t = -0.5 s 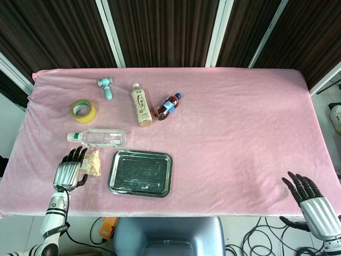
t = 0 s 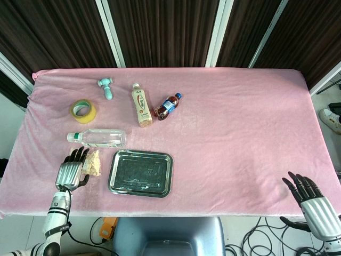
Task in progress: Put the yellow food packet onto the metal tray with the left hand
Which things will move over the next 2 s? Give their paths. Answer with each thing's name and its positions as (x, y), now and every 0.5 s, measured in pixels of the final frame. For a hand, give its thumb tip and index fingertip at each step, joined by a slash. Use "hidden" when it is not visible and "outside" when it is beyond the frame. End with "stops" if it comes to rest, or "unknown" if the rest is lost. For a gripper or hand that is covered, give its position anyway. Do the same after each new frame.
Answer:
yellow food packet: (87, 163) (87, 161) (96, 164) (131, 172) (135, 173)
left robot hand: (88, 175)/(88, 149) (90, 167)/(93, 153) (98, 168)/(100, 154) (128, 178)/(132, 161) (127, 180)/(134, 158)

